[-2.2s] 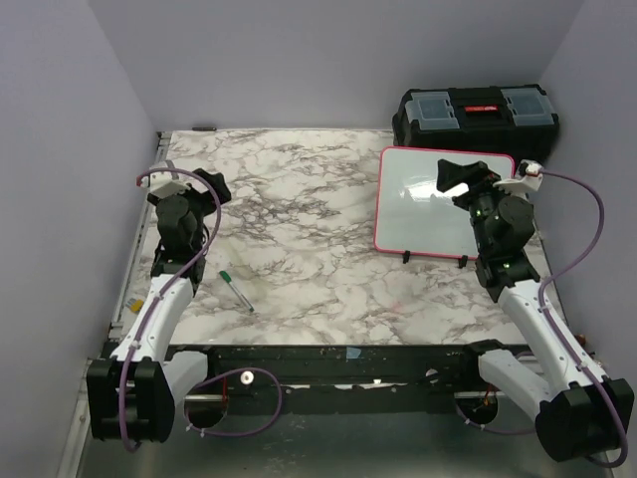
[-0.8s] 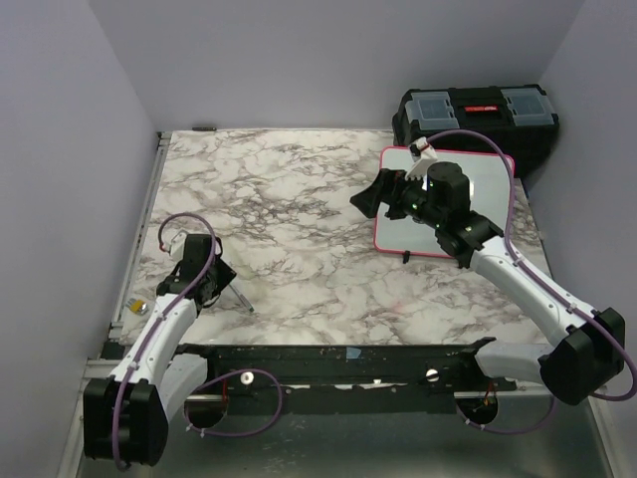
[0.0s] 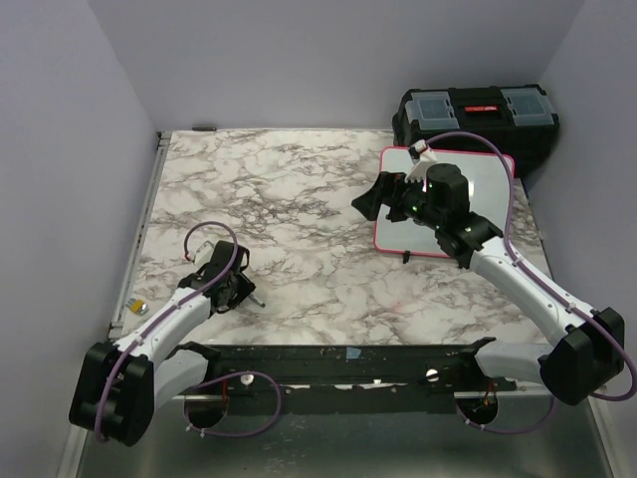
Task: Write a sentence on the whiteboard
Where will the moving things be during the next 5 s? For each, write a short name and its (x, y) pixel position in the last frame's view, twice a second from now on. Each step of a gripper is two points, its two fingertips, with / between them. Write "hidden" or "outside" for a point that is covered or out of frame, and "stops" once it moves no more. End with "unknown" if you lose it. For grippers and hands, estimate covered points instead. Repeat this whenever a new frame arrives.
white marker pen: (247, 292) (262, 286) (292, 268) (312, 239) (321, 231) (326, 232) (327, 238) (325, 249) (323, 255) (322, 253) (321, 240)
green marker cap: hidden hidden hidden (300, 214) (311, 205) (316, 205) (313, 212) (307, 224) (303, 231) (300, 230) (295, 225)
robot's left gripper: (246, 294)/(252, 289) (263, 292)/(264, 291) (295, 271)/(296, 271) (312, 242)/(313, 241) (325, 233)/(325, 232) (328, 238)/(328, 238) (307, 236)/(324, 236) (292, 226)/(304, 232) (307, 230)/(310, 233) (310, 231)/(310, 231) (302, 223)/(303, 223)
robot's right gripper: (353, 201)/(381, 199) (354, 204)/(382, 201) (353, 217)/(380, 214) (343, 239)/(358, 235) (333, 243)/(340, 240) (328, 252)/(329, 251) (332, 253)/(332, 253) (333, 269)/(333, 268) (332, 276)/(332, 276) (328, 270)/(330, 261) (326, 242)/(329, 231)

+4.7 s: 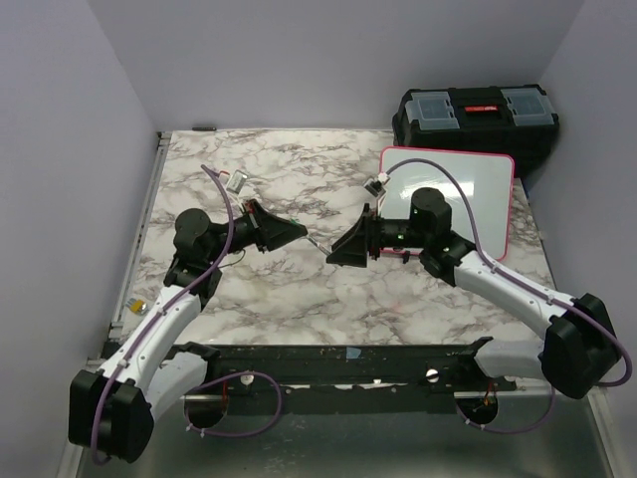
white marker pen: (321, 248) (320, 235) (328, 224) (328, 218) stops
green marker cap: (298, 227) (294, 223) (304, 215) (303, 211) stops
robot's left gripper: (306, 227)/(306, 227) (304, 221)/(304, 221) (316, 214)/(316, 214) (314, 209)/(315, 209) (318, 210)/(318, 210) (320, 208)/(320, 208) (322, 203)/(322, 203) (315, 208)/(315, 208) stops
robot's right gripper: (327, 259)/(331, 248) (326, 235)/(328, 225) (327, 230)/(328, 225) (328, 222)/(330, 218) (329, 220)/(330, 217) stops

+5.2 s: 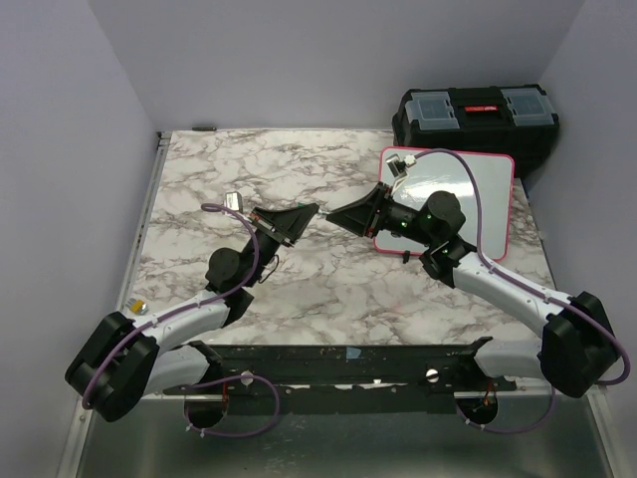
white marker pen: (329, 214) (332, 223) (335, 232) (338, 241) (339, 248) (339, 248) (356, 233) (394, 209) (433, 202) hidden hidden
green marker cap: (305, 207) (308, 218) (311, 228) (314, 239) (316, 246) (308, 246) (298, 242) hidden hidden (285, 284) (285, 284)
robot's left gripper: (317, 204)/(317, 204) (318, 205)/(318, 204) (307, 216)/(310, 214) (300, 224)/(308, 232) (323, 247)/(323, 248) (317, 249)/(317, 250) (300, 239)/(300, 239) (277, 256)/(279, 255) (271, 272)/(283, 267) (272, 255)/(291, 249) (308, 208)/(325, 210)
robot's right gripper: (327, 217)/(328, 215) (327, 217)/(328, 216) (330, 225)/(331, 224) (334, 243)/(334, 242) (334, 250)/(335, 248) (334, 251)/(334, 249) (345, 237)/(346, 236) (392, 205)/(394, 205) (435, 199)/(438, 200) (496, 182)/(499, 184) (536, 206)/(537, 208)

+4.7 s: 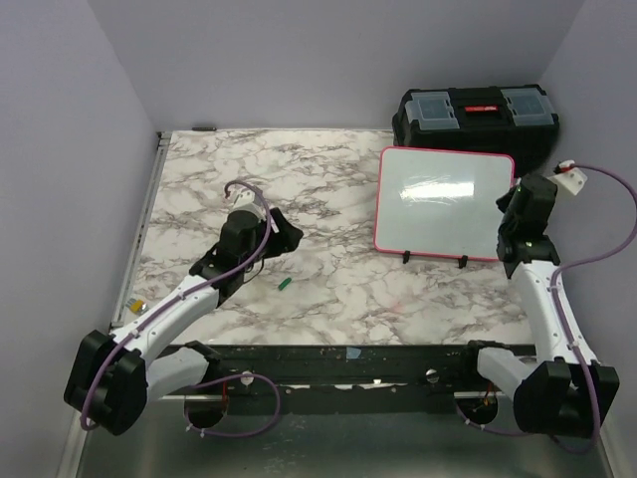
white marker pen: hidden hidden hidden hidden hidden hidden hidden hidden (442, 234) (447, 235) (471, 228)
red-framed whiteboard: (443, 203) (443, 203) (443, 203) (443, 203) (443, 204) (436, 205) (430, 206) (412, 212) (394, 219) stops
robot's left gripper: (283, 236)/(301, 233) (327, 194)/(342, 198) (351, 185)/(363, 189) (361, 184)/(371, 187) (374, 189)/(383, 191) (373, 196)/(383, 195) (380, 209)/(380, 209) (360, 225)/(361, 225) (348, 239)/(349, 239) stops
robot's right gripper: (516, 189)/(518, 191) (525, 215)/(527, 217) (516, 213)/(517, 215) (511, 203)/(512, 205) (510, 202)/(511, 204) (507, 203)/(509, 205) (496, 212)/(497, 214) (477, 217)/(478, 218) (432, 236)/(434, 237) (441, 223)/(442, 224) (474, 245)/(476, 246)

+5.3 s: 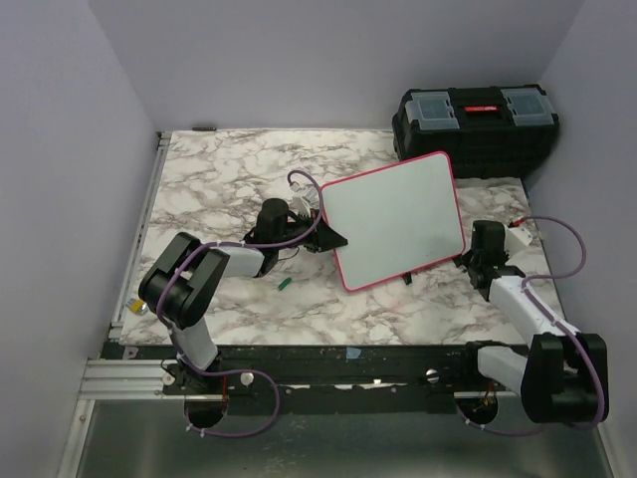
white marker pen: hidden hidden (437, 259) (429, 262) (436, 259) (441, 254) (442, 251) (425, 235) (405, 217) (384, 214) (365, 223)
red-framed whiteboard: (393, 221) (392, 219) (382, 218) (373, 218) (371, 220) (371, 221) stops
robot's left gripper: (346, 240)/(347, 240) (346, 240)/(347, 240) (341, 242)/(342, 242) (331, 248)/(332, 248) (329, 248)/(330, 249) (323, 250)/(328, 251) (316, 252)/(327, 254) (305, 255)/(322, 259) (290, 241)/(306, 248) (319, 206)/(331, 218) (335, 208)/(340, 219)
robot's right gripper: (475, 257)/(477, 258) (463, 258)/(464, 260) (440, 256)/(441, 257) (420, 259)/(422, 260) (436, 254)/(438, 255) (438, 250)/(440, 251) (438, 248)/(440, 249) (440, 239)/(442, 240) (403, 221)/(405, 222) (372, 223)/(372, 222) (361, 230)/(361, 229)

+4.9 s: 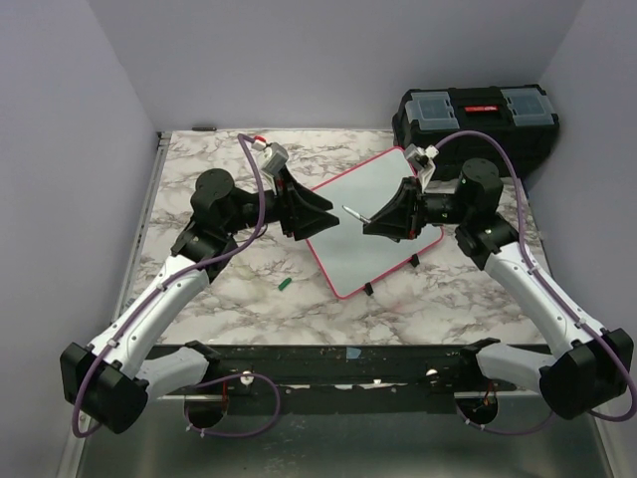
white marker pen: (366, 221) (361, 231) (358, 233) (356, 230) (352, 213) (357, 207) (360, 198) (360, 197) (358, 202) (358, 202) (360, 196)
robot's left gripper: (333, 206)/(339, 218) (344, 214)/(347, 222) (352, 225)/(352, 225) (351, 225)/(351, 225) (338, 203)/(338, 203) (348, 200)/(348, 200) (352, 197)/(352, 197) (354, 193)/(354, 193) (352, 197)/(352, 197) (352, 199)/(352, 199) (354, 193)/(354, 193)
robot's right gripper: (364, 229)/(364, 227) (358, 238)/(357, 237) (358, 240)/(357, 239) (357, 237)/(361, 214) (366, 212)/(365, 196) (366, 203)/(364, 196) (363, 203)/(362, 198) stops

